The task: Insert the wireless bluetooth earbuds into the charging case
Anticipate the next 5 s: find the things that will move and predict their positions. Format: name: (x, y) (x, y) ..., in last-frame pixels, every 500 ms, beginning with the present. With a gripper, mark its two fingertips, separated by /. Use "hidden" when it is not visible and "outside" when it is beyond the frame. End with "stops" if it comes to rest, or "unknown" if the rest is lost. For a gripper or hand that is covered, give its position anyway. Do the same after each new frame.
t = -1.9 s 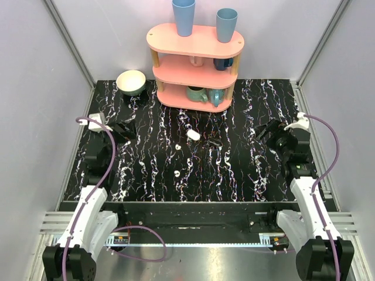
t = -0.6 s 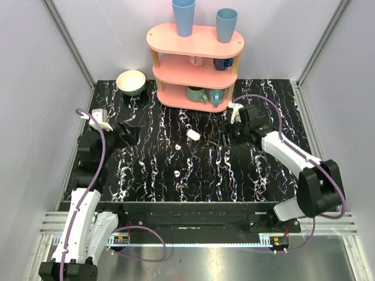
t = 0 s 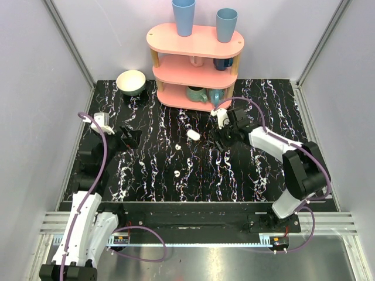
black charging case: (215, 142) (215, 142) (215, 142) (215, 142) (215, 142) hidden hidden hidden (189, 153) stops
left gripper: (141, 131)/(137, 148) (142, 132)/(138, 149) (140, 132)/(137, 148) (140, 132)/(137, 148) (143, 132)/(139, 148) (157, 138)/(149, 152) (172, 143)/(162, 155) (184, 147)/(176, 158) (192, 149)/(187, 159) stops
right gripper: (211, 132)/(221, 150) (210, 138)/(221, 152) (210, 137)/(220, 150) (210, 137)/(220, 148) (209, 137)/(219, 147) (199, 148)/(204, 158) (192, 154)/(193, 163) (190, 152)/(190, 161) stops

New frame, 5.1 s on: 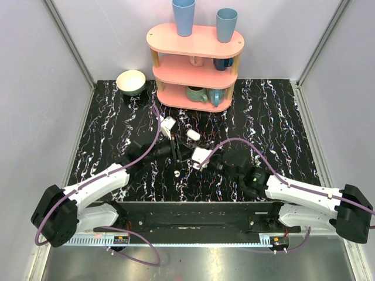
black charging case: (189, 153) (189, 153) (189, 153) (185, 149) (177, 142) (171, 146) (177, 153) (177, 154) (179, 155) (175, 152) (166, 147)
left gripper: (193, 149)/(188, 158) (193, 149)/(189, 157) (193, 150)/(190, 157) (188, 147)/(186, 154) (179, 141)/(179, 149) (174, 145)/(174, 152) (179, 152)/(177, 160) (179, 153)/(177, 162) (181, 156)/(181, 164) (178, 154)/(179, 162) (167, 148)/(170, 156)
right gripper: (189, 149)/(189, 158) (189, 149)/(189, 159) (190, 146)/(189, 160) (200, 139)/(192, 157) (215, 130)/(196, 147) (194, 142)/(179, 158) (192, 145)/(178, 159) (191, 145)/(178, 160) (191, 142)/(178, 157) (191, 142)/(178, 156) (193, 140)/(179, 157)

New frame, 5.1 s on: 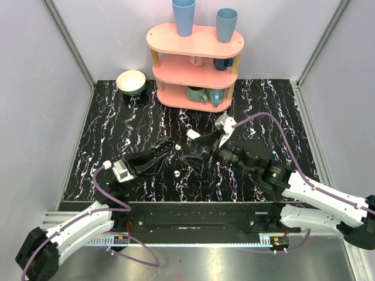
black charging case: (163, 146) (153, 146) (155, 147) (156, 148) stops
left gripper: (165, 147)/(168, 154) (153, 147)/(157, 153) (155, 148)/(159, 154) (156, 148)/(160, 155) stops
right gripper: (194, 140)/(180, 157) (208, 147)/(197, 155) (197, 157)/(195, 173) (190, 162)/(192, 183) (188, 164)/(192, 183) (190, 167)/(194, 182) (192, 170)/(195, 179) (194, 171)/(196, 177) (195, 171)/(197, 176) (197, 170)/(199, 175) (201, 167)/(203, 173)

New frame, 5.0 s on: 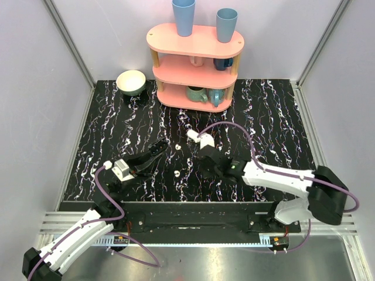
black charging case: (158, 147) (162, 149) (174, 157) (180, 167) (182, 168) (182, 168) (181, 168) (181, 167) (180, 165) (179, 162) (176, 158)
black earbud: hidden (209, 159) (203, 162) (192, 173) (189, 174) (185, 171) hidden hidden hidden hidden hidden
left gripper: (158, 148)/(162, 154) (162, 149)/(165, 156) (174, 157)/(176, 164) (181, 166)/(181, 175) (182, 167)/(182, 176) (182, 167)/(182, 176) (181, 167)/(181, 176) (181, 167)/(181, 175) (179, 164)/(180, 172) (178, 162)/(179, 170) (176, 158)/(178, 165)
right gripper: (201, 168)/(203, 173) (209, 157)/(209, 161) (203, 160)/(203, 164) (192, 171)/(192, 175) (189, 172)/(189, 176) (185, 170)/(185, 173) (182, 168)/(182, 171) (180, 166)/(180, 169) (181, 161)/(181, 165) (183, 156)/(183, 160) (185, 154)/(185, 158)

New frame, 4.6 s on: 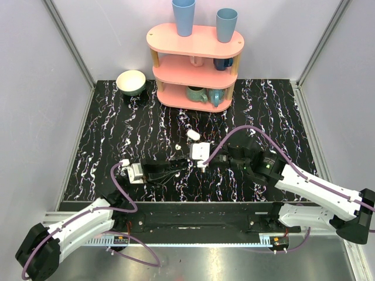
black charging case: (179, 163) (175, 156) (175, 156) (177, 159) (178, 161) (173, 156) (158, 147) (141, 143) stops
left gripper: (178, 162)/(179, 170) (175, 156)/(177, 163) (175, 156)/(177, 163) (177, 159)/(178, 166) (177, 161)/(179, 168) (173, 156)/(175, 163) (157, 148)/(162, 154) (139, 144)/(146, 149) (141, 146)/(148, 150) stops
right gripper: (183, 155)/(183, 159) (186, 154)/(186, 157) (181, 155)/(181, 158) (178, 156)/(178, 160) (177, 157)/(177, 164) (180, 155)/(180, 166) (185, 154)/(188, 167) (181, 153)/(189, 169) (169, 152)/(174, 172) (166, 153)/(169, 173) (165, 155)/(168, 172)

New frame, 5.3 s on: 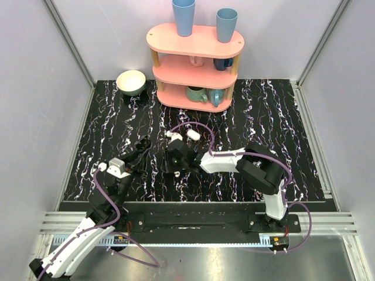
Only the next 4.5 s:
right gripper: (165, 156)/(168, 172) (170, 161)/(171, 172) (173, 165)/(175, 172) (176, 165)/(178, 169) (185, 163)/(187, 168) (193, 167)/(196, 171) (193, 167)/(196, 171) (193, 166)/(196, 170) (193, 164)/(196, 169) (195, 163)/(197, 167)

